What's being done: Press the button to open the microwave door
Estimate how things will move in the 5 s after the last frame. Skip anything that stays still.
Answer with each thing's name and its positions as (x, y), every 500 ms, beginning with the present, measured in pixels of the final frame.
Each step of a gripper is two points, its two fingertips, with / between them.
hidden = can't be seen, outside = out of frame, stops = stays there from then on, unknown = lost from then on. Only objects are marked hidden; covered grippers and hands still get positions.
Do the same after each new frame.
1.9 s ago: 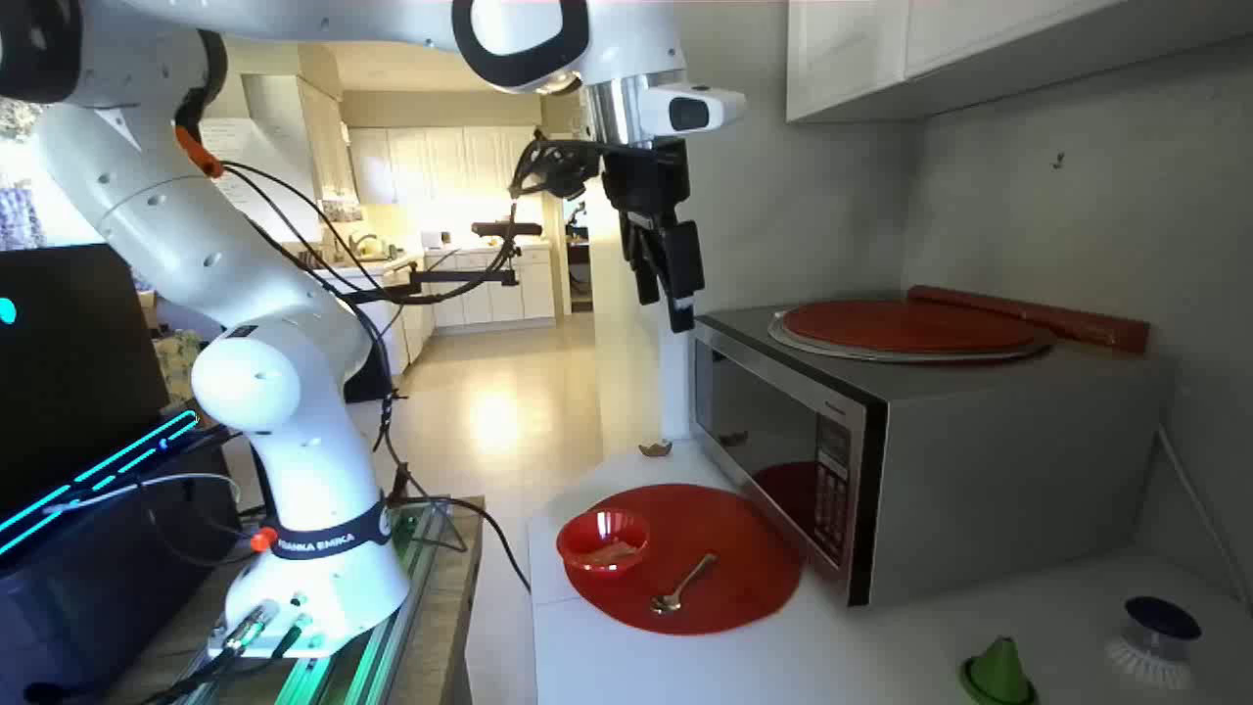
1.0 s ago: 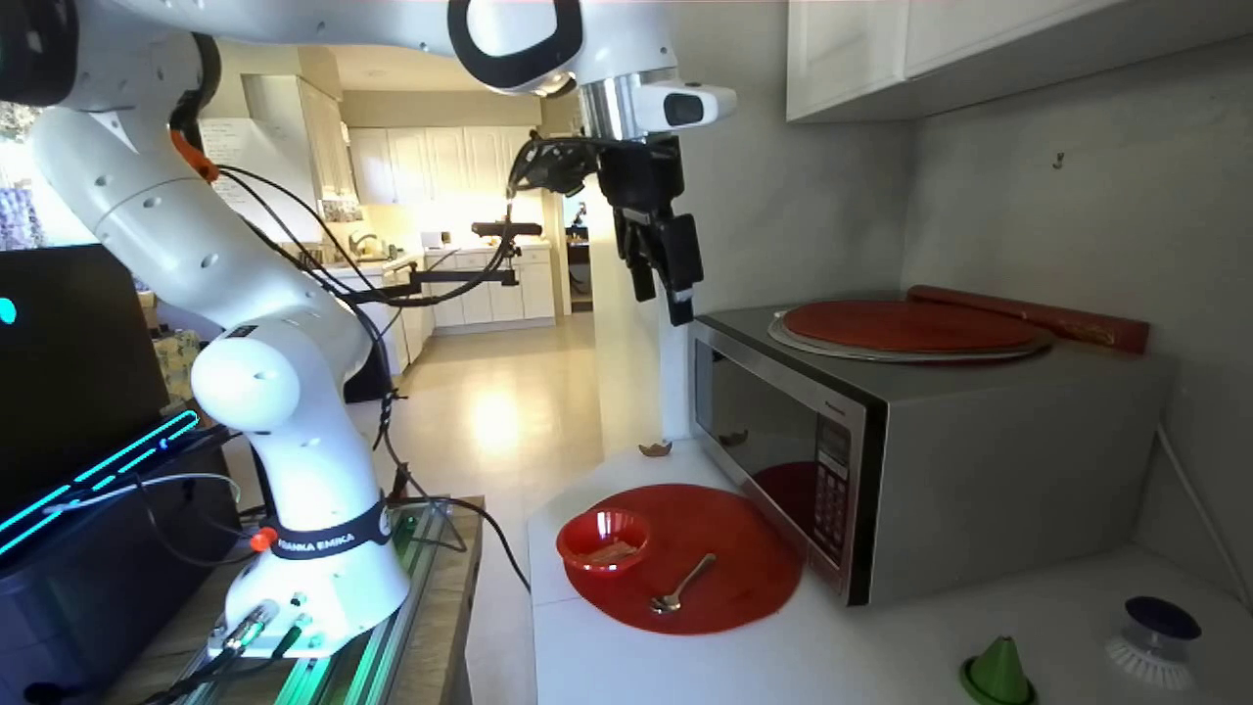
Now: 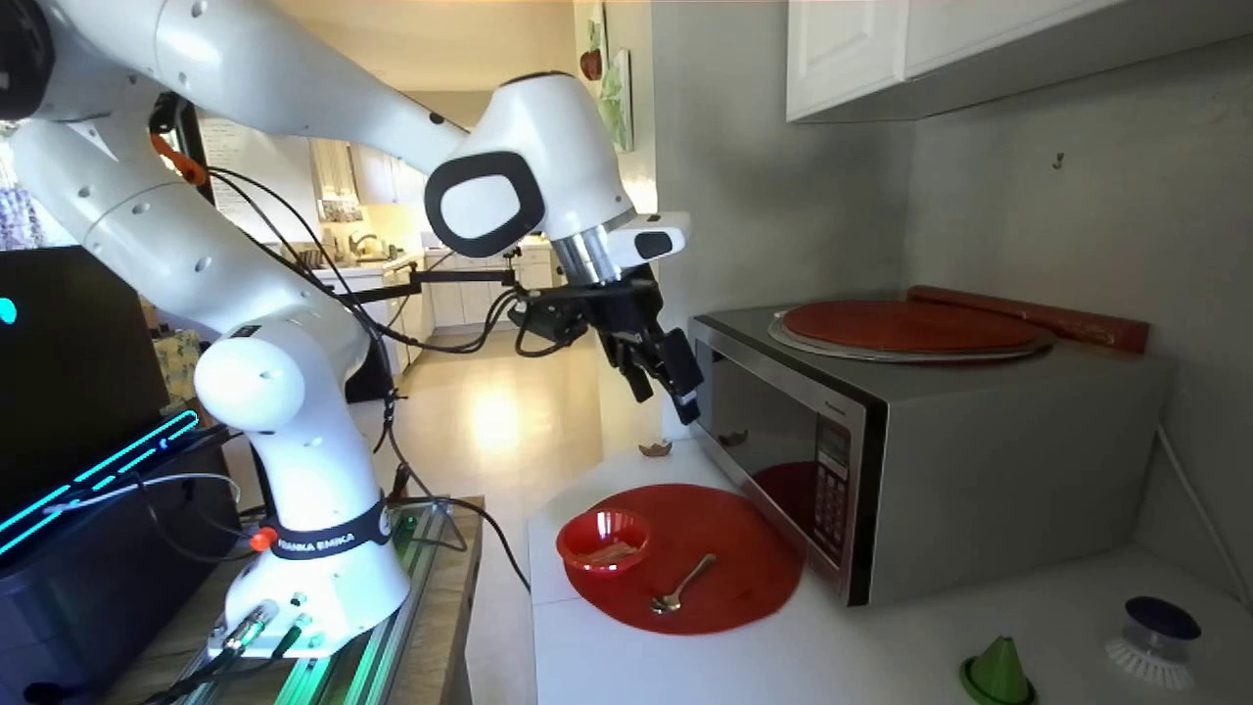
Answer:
gripper: (691, 419)/(649, 400) (709, 424)/(668, 405) (739, 489)/(706, 462) (754, 508)/(723, 481) (766, 517)/(735, 490) (762, 527)/(732, 499) (763, 568)/(745, 546) (781, 582)/(778, 578) (806, 595)/(806, 595) (819, 580)/(819, 579) (820, 580)/(820, 580)

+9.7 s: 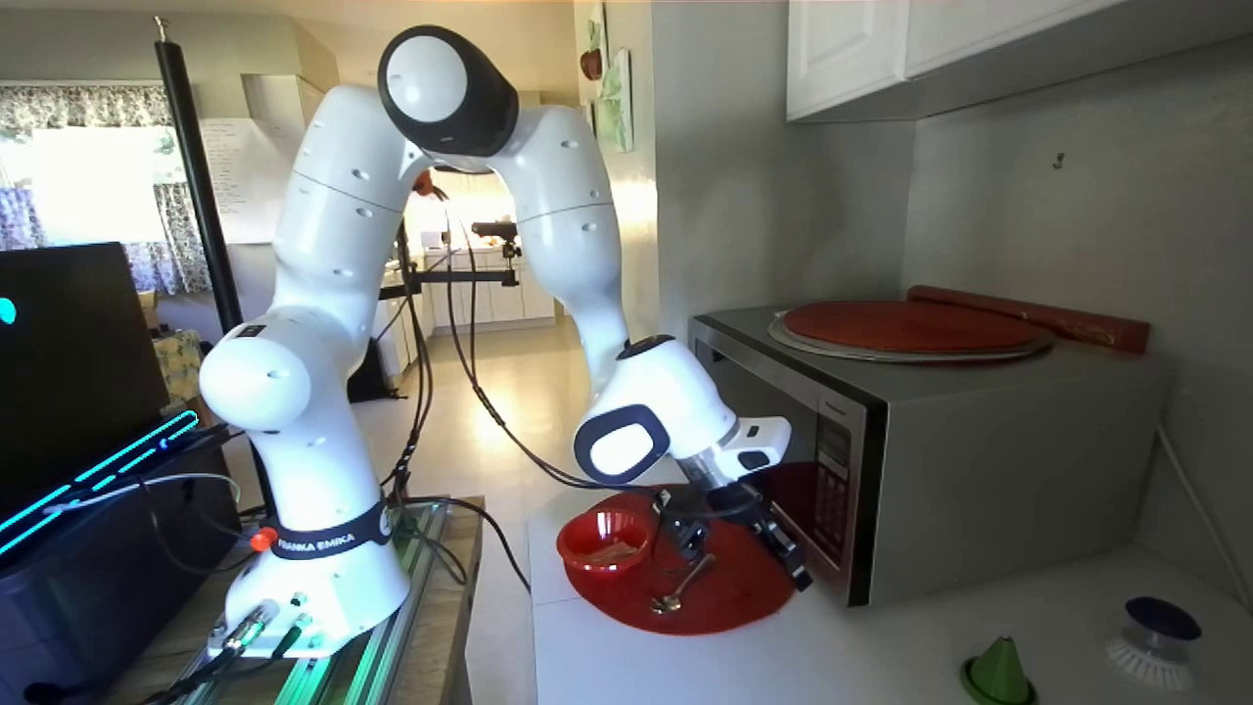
gripper: (804, 582)/(804, 581) (798, 561)/(798, 561) (799, 557)/(799, 557) (807, 572)/(807, 571) (820, 568)/(820, 568) (821, 571)/(820, 571) (824, 570)/(824, 570) (831, 579)/(831, 578) (835, 581)/(835, 581) (804, 576)/(804, 576) (761, 556)/(747, 543)

